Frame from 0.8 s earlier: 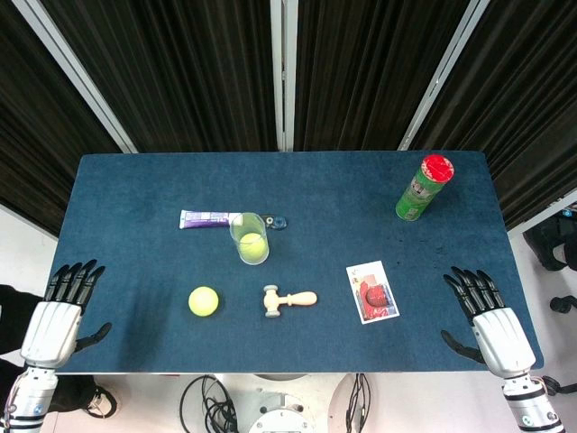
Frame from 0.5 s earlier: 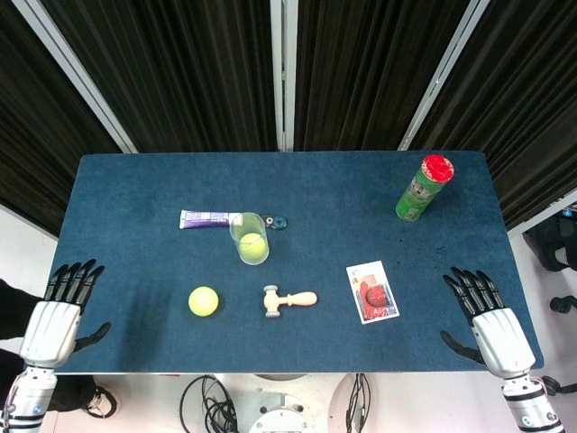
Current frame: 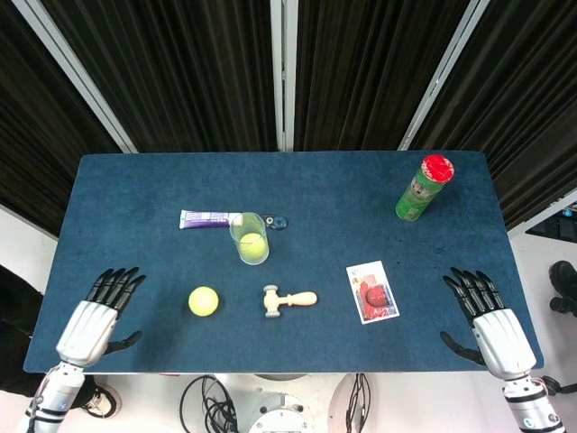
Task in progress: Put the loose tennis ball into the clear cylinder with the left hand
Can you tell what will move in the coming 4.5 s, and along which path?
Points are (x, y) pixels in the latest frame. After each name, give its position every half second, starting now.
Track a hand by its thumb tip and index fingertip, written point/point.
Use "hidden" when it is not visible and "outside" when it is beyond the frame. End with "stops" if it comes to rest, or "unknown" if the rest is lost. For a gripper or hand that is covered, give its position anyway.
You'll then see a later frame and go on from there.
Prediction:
yellow tennis ball: (203, 301) (203, 301) (203, 301) (202, 302) (193, 282) (202, 239) (234, 219) (244, 222) (246, 229) (247, 235)
left robot hand: (142, 332)/(145, 276) (191, 330)/(206, 279) (200, 327)/(215, 283) (206, 323)/(221, 288) (202, 298)/(208, 269) (215, 252)/(217, 224) (248, 233)/(250, 204) (257, 235)/(259, 209) (253, 239)/(259, 206) (245, 239)/(255, 197)
right robot hand: (441, 332)/(444, 276) (447, 332)/(452, 275) (449, 330)/(454, 273) (450, 328)/(456, 271) (449, 328)/(454, 270) (447, 328)/(451, 271) (447, 328)/(452, 271) (449, 328)/(454, 271) stops

